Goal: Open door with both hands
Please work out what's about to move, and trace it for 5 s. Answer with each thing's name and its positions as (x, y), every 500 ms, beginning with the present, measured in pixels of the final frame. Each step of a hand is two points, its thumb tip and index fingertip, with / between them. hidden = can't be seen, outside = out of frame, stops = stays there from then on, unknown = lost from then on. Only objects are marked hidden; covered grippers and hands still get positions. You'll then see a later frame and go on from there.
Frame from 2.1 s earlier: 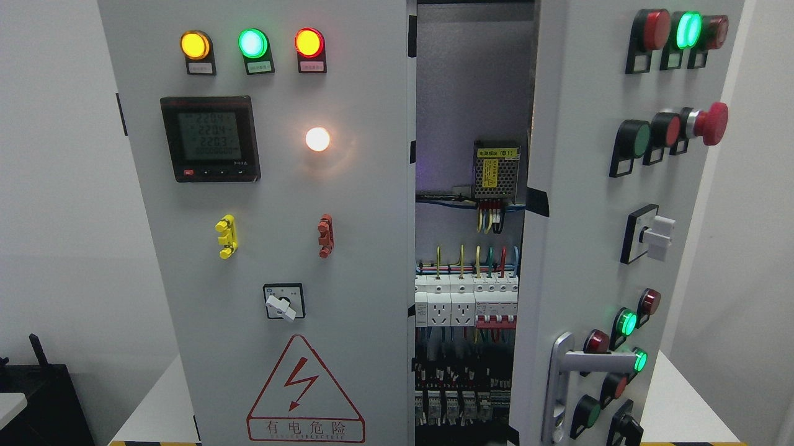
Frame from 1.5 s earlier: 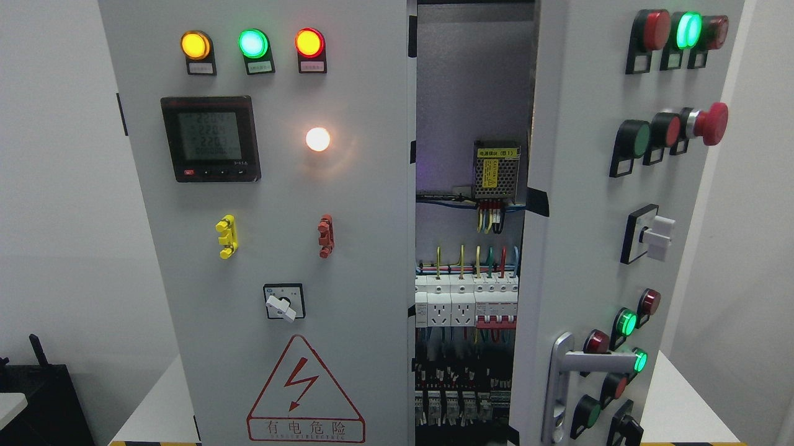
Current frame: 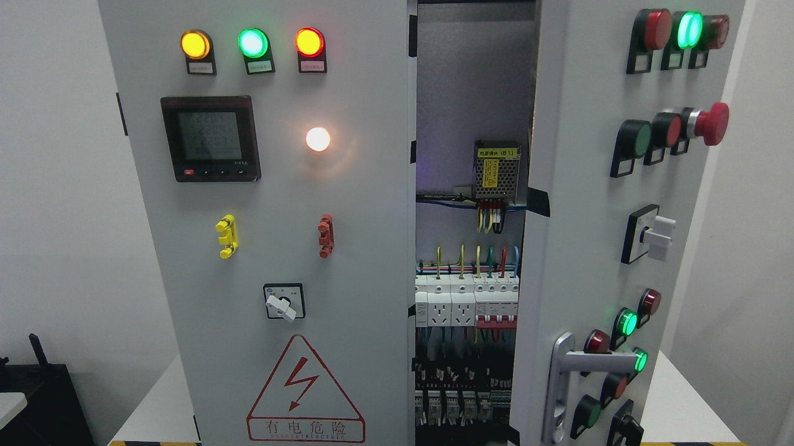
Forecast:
left robot hand: outside outside (0, 382)/(98, 384) (0, 335)/(129, 351) (8, 269)/(154, 292) (61, 236)/(209, 268) (153, 252)/(273, 284) (217, 250)/(327, 284) (271, 238)/(376, 272) (323, 215)/(427, 248) (369, 193)/(479, 229)

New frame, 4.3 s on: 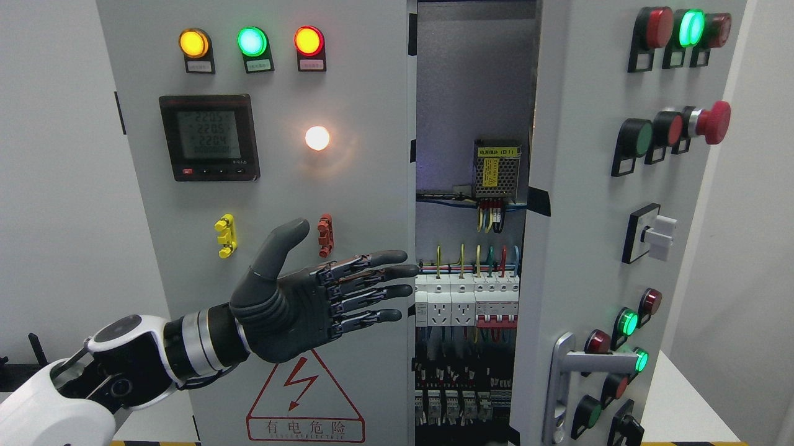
grey cabinet door with push buttons and handle: (620, 223) (620, 223) (620, 223) (620, 223) (626, 223) (658, 223) (690, 223) (712, 226) (728, 232) (739, 237) (742, 239)
left robot hand: (304, 224)/(406, 256) (352, 200)/(460, 234) (391, 190)/(504, 227) (430, 194)/(535, 231) (474, 199)/(570, 236) (516, 199)/(620, 241) (559, 199)/(670, 246) (623, 200)/(717, 252) (701, 200)/(764, 259) (762, 199)/(793, 261) (790, 206)/(793, 274)

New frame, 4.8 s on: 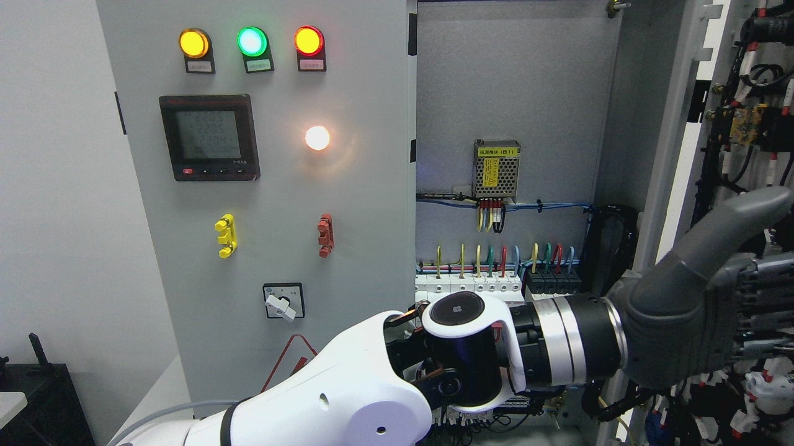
left robot hand: (788, 195)/(793, 260) (793, 225)/(793, 295) (793, 246)/(793, 307) (784, 261)/(791, 315) (741, 255)/(783, 309) (698, 248)/(775, 302) (555, 290)/(637, 335) (419, 334)/(499, 369) outside outside outside

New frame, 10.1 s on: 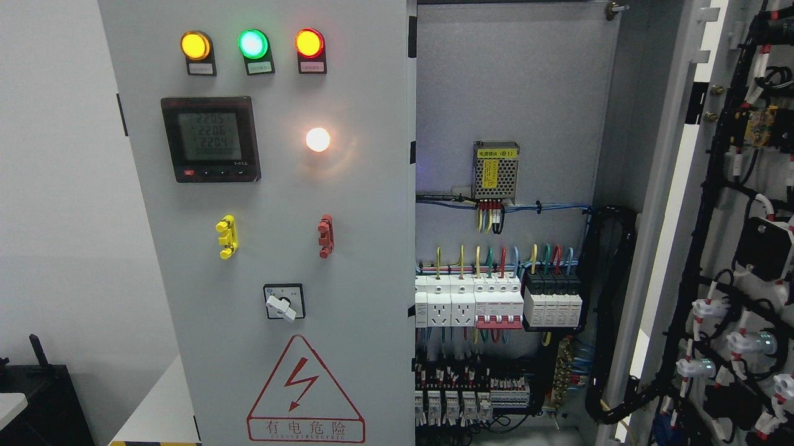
right robot hand: outside outside outside outside outside outside outside (445, 421)/(434, 441) (441, 407)/(431, 429) (436, 392)/(429, 416) (435, 378)/(426, 400)

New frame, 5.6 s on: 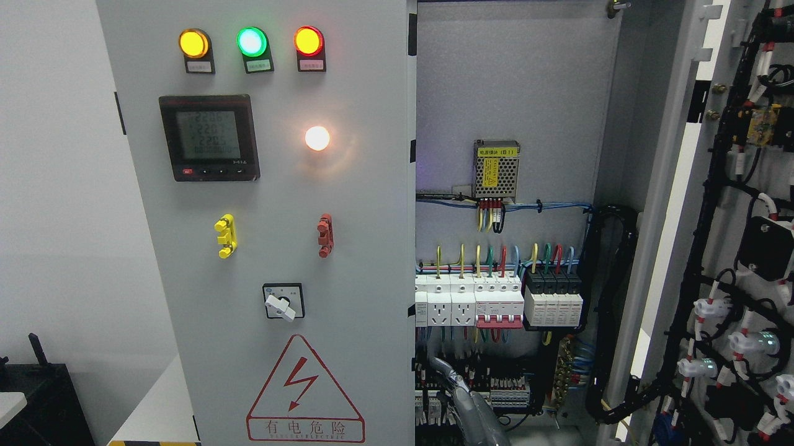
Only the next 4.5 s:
right robot hand: (433, 361)/(423, 382) (432, 356)/(421, 375) (431, 351)/(419, 368) (429, 348)/(416, 364) (426, 345)/(414, 360) (424, 342)/(412, 357) (422, 339)/(410, 354) (420, 336)/(408, 351) stops

